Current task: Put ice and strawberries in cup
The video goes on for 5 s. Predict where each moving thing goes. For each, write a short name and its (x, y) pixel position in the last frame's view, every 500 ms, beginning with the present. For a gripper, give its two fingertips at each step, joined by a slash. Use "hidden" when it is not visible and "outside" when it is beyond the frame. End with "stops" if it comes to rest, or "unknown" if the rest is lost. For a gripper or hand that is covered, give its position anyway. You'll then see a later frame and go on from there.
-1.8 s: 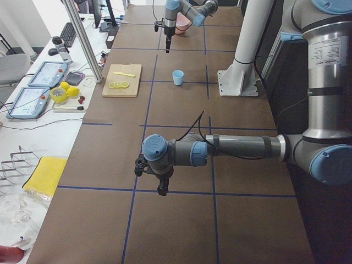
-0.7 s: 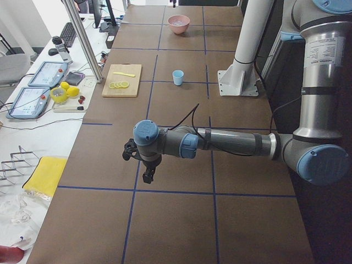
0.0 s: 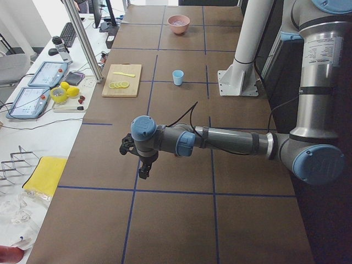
red strawberry: hidden hidden (177, 153) (177, 153) (177, 153) (177, 153) (177, 153) (177, 146) (177, 139) (179, 121) (180, 102)
robot's left gripper: (147, 176)/(155, 158) (149, 170)/(156, 153) (156, 161)/(161, 146) (166, 154)/(169, 141) (170, 159)/(173, 146) (172, 161)/(174, 147) (173, 160)/(176, 148) (175, 156)/(176, 151) (176, 146)/(177, 141) (179, 125)/(180, 120) (177, 100)/(178, 96)

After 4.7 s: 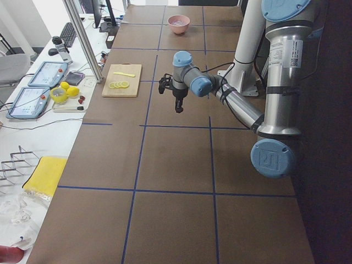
red strawberry: (180, 110) (181, 94) (181, 78) (182, 65) (181, 64) (179, 70) (178, 76) hidden hidden (178, 76) (178, 76)
robot's left gripper: (178, 113)/(179, 108) (181, 89)/(181, 85) (185, 74)/(185, 70) (181, 66)/(180, 63) (180, 66)/(179, 63) (180, 67)/(179, 62) (180, 68)/(179, 60) (179, 80)/(181, 71) (170, 100)/(176, 91) (161, 128)/(169, 117) (155, 164)/(162, 147)

